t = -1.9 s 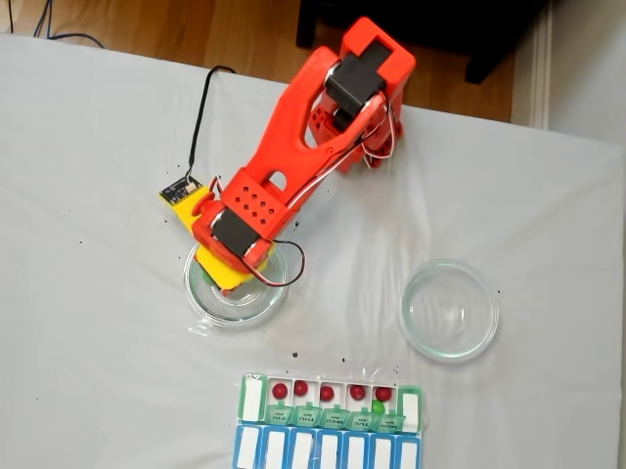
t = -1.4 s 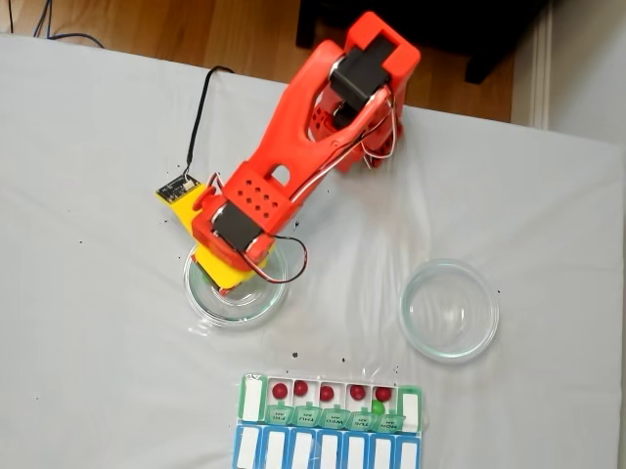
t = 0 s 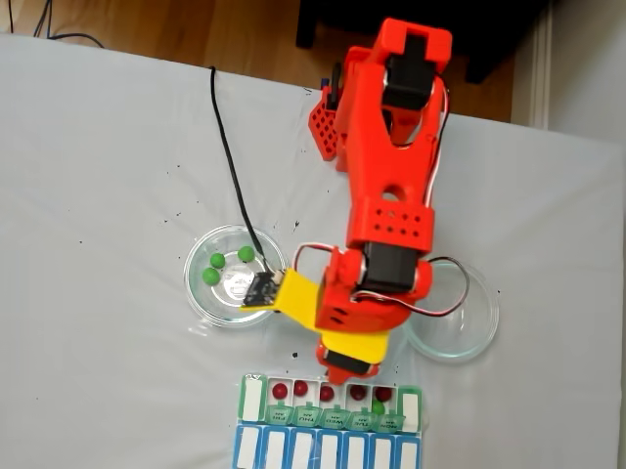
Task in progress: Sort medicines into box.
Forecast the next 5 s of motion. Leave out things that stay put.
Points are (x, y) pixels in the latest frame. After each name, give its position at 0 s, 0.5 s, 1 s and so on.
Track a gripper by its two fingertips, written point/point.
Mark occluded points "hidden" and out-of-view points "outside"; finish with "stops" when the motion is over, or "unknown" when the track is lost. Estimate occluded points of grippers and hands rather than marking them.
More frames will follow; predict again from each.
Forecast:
red robot gripper: (336, 358)/(335, 369) (349, 367)/(347, 379) (356, 376)/(354, 388) (357, 386)/(355, 398) (357, 388)/(355, 402) (358, 391)/(356, 407) (358, 393)/(356, 411) (359, 385)/(356, 410) (360, 369)/(357, 394) (298, 296)/(290, 320) (265, 259)/(258, 283)

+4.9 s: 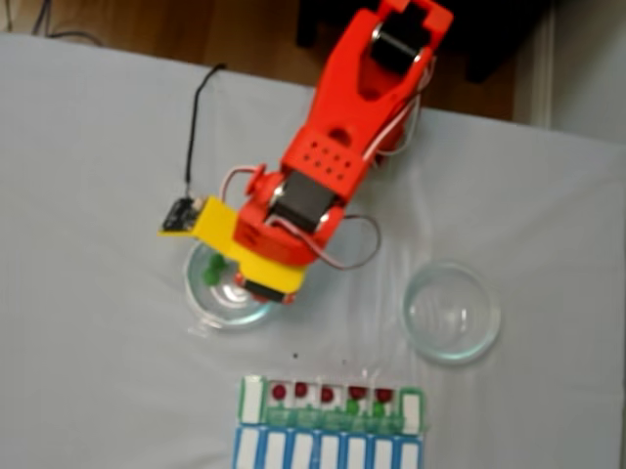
red robot gripper: (268, 262)/(260, 285) (251, 249)/(251, 274) (246, 246)/(246, 271) (245, 246)/(248, 270) (243, 245)/(248, 270) (241, 247)/(248, 271) (242, 250)/(250, 273) (245, 252)/(254, 275) (245, 252)/(255, 276) stops

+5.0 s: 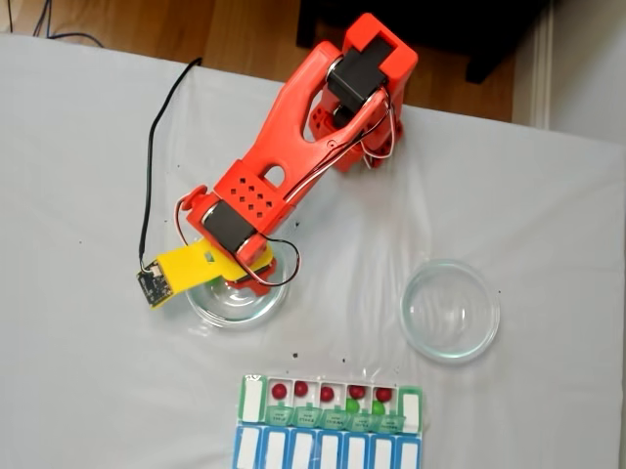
red robot gripper: (244, 253)/(255, 280) (244, 254)/(256, 284) (244, 254)/(256, 285) (244, 253)/(256, 285) (244, 253)/(256, 285) (244, 251)/(255, 283) (245, 248)/(253, 279) (246, 247)/(252, 278) (246, 247)/(251, 278) (246, 247)/(251, 273) (247, 246)/(250, 268)

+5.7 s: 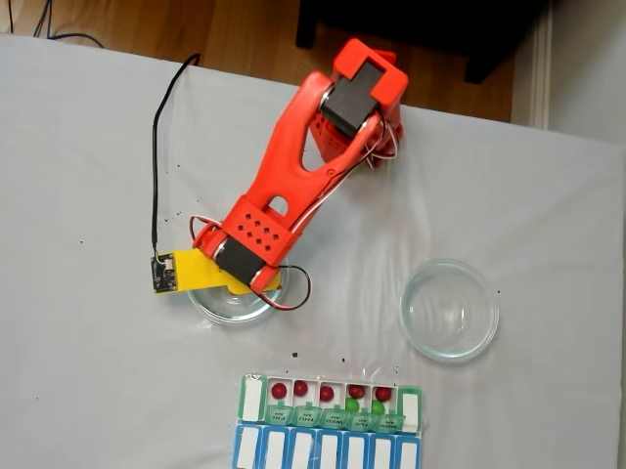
red robot gripper: (247, 245)/(249, 261) (247, 245)/(249, 260) (248, 245)/(250, 260) (247, 254)/(248, 268) (248, 267)/(249, 281) (298, 321)/(298, 335) (327, 354)/(327, 368) (333, 364)/(333, 377) (332, 366)/(332, 380) (334, 376)/(334, 390) (336, 386)/(336, 400)

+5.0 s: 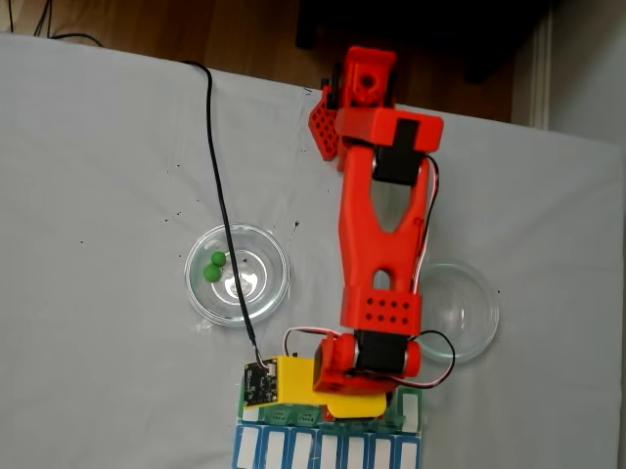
red robot gripper: (336, 386)/(336, 400) (334, 385)/(334, 404) (333, 380)/(333, 407) (326, 361)/(326, 386) (285, 295)/(286, 319) (262, 273)/(270, 296) (239, 263)/(251, 284) (221, 256)/(233, 276) (214, 253)/(227, 272) (217, 254)/(230, 275) (217, 255)/(231, 277)

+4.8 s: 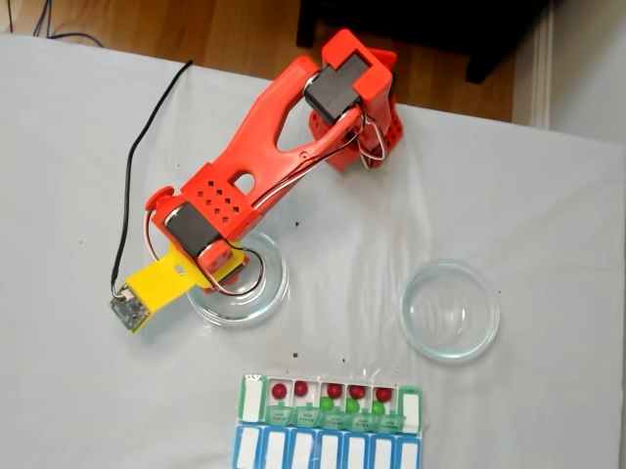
red robot gripper: (217, 255)/(231, 277) (217, 256)/(231, 278) (218, 257)/(233, 279) (221, 258)/(237, 280) (219, 264)/(235, 285) (218, 271)/(233, 292) (216, 282)/(232, 304) (220, 270)/(237, 290) (220, 277)/(237, 299) (217, 283)/(234, 306) (218, 284)/(235, 306)

